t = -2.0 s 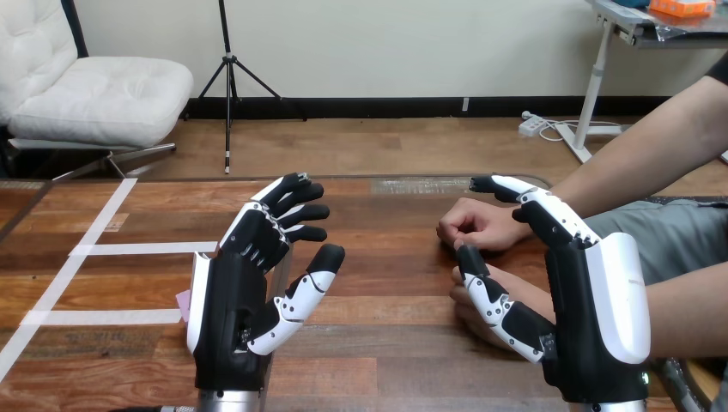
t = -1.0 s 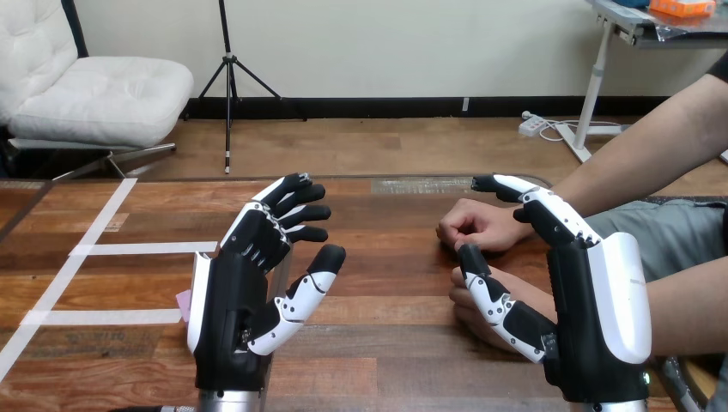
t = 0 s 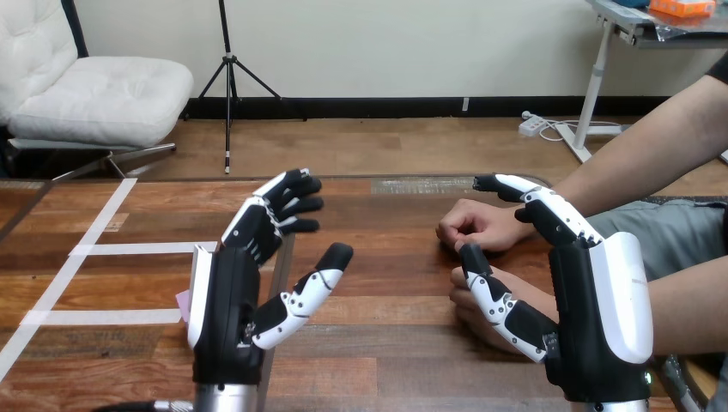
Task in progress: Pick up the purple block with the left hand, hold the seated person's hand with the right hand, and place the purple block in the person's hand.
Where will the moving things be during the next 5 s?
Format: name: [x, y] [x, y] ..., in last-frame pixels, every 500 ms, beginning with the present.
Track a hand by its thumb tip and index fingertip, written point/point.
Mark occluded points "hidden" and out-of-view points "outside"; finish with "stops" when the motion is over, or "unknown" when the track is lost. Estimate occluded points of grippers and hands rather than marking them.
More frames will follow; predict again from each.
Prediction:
left robot hand: [346, 247]/[306, 173] [327, 252]/[288, 163] [309, 256]/[270, 153] [288, 279]/[262, 172] [271, 310]/[261, 207] [273, 334]/[269, 238] [280, 353]/[279, 266] [276, 356]/[276, 271] [268, 353]/[270, 266] [260, 347]/[261, 256] [252, 341]/[251, 246]

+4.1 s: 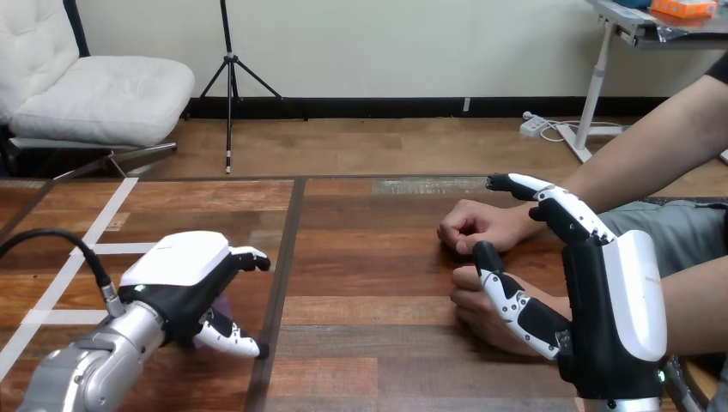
purple block: [206, 315] [206, 314] [206, 313] [206, 312] [206, 312] [206, 312] [206, 312] [206, 312] [206, 312] [203, 309] [195, 301]
left robot hand: [266, 352]/[268, 264] [258, 346]/[259, 254] [250, 340]/[250, 244] [242, 333]/[240, 233] [241, 344]/[241, 250] [239, 354]/[241, 266] [234, 353]/[238, 264] [233, 356]/[235, 265] [228, 359]/[229, 263] [222, 353]/[219, 262] [220, 336]/[205, 266]
right robot hand: [481, 245]/[487, 182] [481, 245]/[486, 184] [481, 246]/[485, 186] [481, 247]/[483, 188] [480, 249]/[482, 191] stops

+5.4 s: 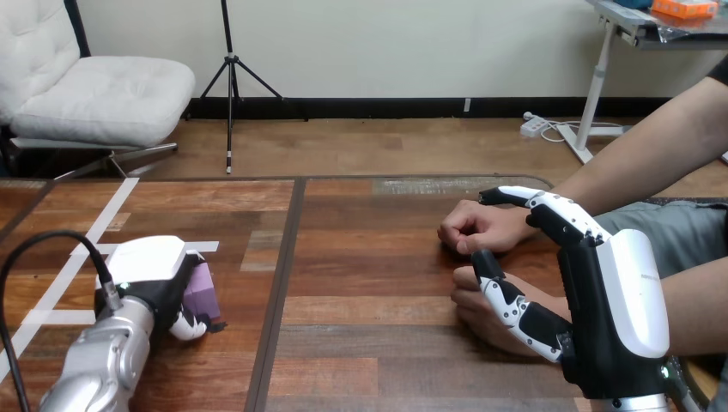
purple block: [193, 295] [198, 293] [203, 291] [210, 292] [224, 296] [240, 299] [247, 299] [254, 297] [266, 285] [275, 270] [287, 265]
left robot hand: [222, 327]/[201, 262] [223, 324]/[204, 261] [224, 321]/[207, 261] [229, 320]/[211, 263] [243, 323]/[220, 268] [260, 326]/[237, 271] [268, 326]/[244, 272] [277, 321]/[249, 269] [292, 305]/[255, 258] [299, 282]/[257, 247] [308, 273]/[268, 246]
right robot hand: [480, 254]/[480, 197] [482, 252]/[481, 197] [484, 251]/[483, 197] [485, 250]/[483, 197] [485, 250]/[482, 198] [485, 250]/[483, 199] [486, 250]/[483, 199] [486, 250]/[484, 198] [487, 251]/[488, 192] [485, 256]/[498, 181] [483, 273]/[507, 178]

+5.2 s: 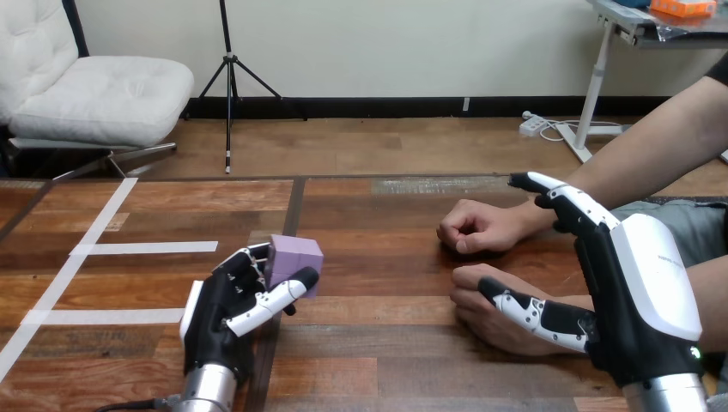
right robot hand: [482, 282]/[510, 180] [490, 312]/[514, 195] [521, 327]/[530, 216] [551, 343]/[546, 238] [581, 359]/[562, 259] [589, 362]/[570, 267] [598, 367]/[580, 275] [599, 373]/[577, 282] [599, 380]/[571, 290] [595, 379]/[566, 292] [591, 375]/[564, 293]

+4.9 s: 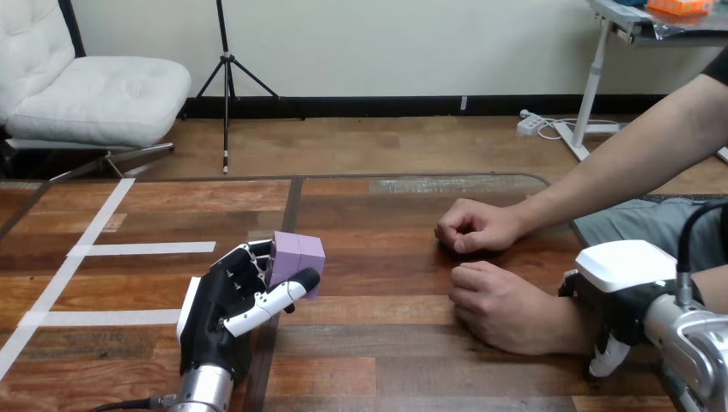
purple block: [296, 264] [295, 264] [293, 264] [293, 264] [292, 264] [293, 266] [300, 262] [308, 257] [318, 250] [331, 236] [344, 223]
left robot hand: [315, 275]/[278, 245] [314, 275]/[276, 245] [313, 275]/[275, 246] [312, 275]/[274, 246] [312, 275]/[274, 246] [313, 276]/[275, 248] [319, 273]/[282, 243] [327, 269]/[291, 237] [336, 263]/[301, 229] [349, 250]/[314, 214] [362, 238]/[328, 199]
right robot hand: [591, 377]/[563, 292] [590, 370]/[567, 293] [589, 363]/[571, 294] [588, 362]/[571, 294] [586, 362]/[571, 294] [588, 364]/[572, 295] [587, 364]/[573, 294] [587, 363]/[574, 293] [585, 361]/[574, 291] [580, 351]/[570, 282] [575, 341]/[567, 273]
human hand on the right: [461, 266]/[453, 280] [461, 266]/[453, 280] [461, 265]/[454, 280] [460, 266]/[453, 280] [460, 266]/[453, 280] [460, 266]/[455, 280] [459, 265]/[450, 280] [456, 264]/[445, 281] [453, 260]/[437, 282] [448, 248]/[419, 286] [442, 235]/[402, 291]

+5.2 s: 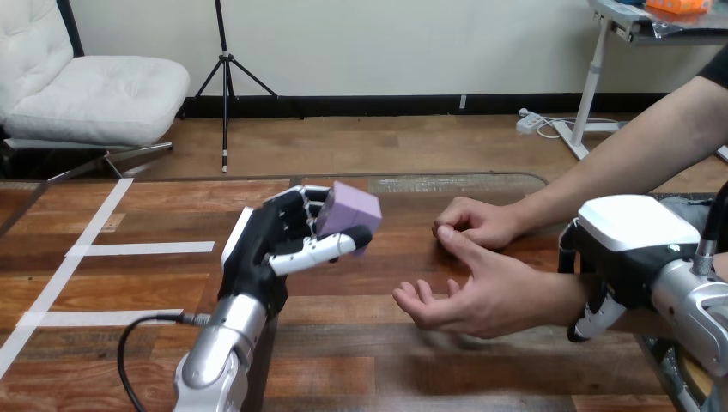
purple block: [349, 217] [357, 206] [364, 203] [378, 214] [395, 227] [413, 239] [427, 249] [434, 255] [435, 251] stops
left robot hand: [367, 233]/[333, 193] [377, 223]/[342, 180] [383, 222]/[349, 176] [396, 233]/[365, 188] [413, 245]/[386, 198] [430, 259]/[406, 208] [443, 273]/[423, 219] [450, 279]/[433, 226] [452, 275]/[433, 223] stops
right robot hand: [573, 337]/[565, 270] [569, 331]/[563, 262] [566, 326]/[560, 255] [564, 320]/[559, 250] [563, 313]/[556, 243] [561, 307]/[554, 237] [560, 304]/[552, 235] [558, 303]/[550, 235] stops
human hand on the right: [440, 230]/[395, 292] [442, 213]/[383, 286] [446, 203]/[377, 279] [450, 205]/[372, 275] [448, 204]/[370, 275] [444, 211]/[369, 279] [443, 233]/[373, 286] [444, 253]/[380, 288] [442, 250]/[382, 283] [440, 244]/[384, 279] [440, 241]/[386, 278]

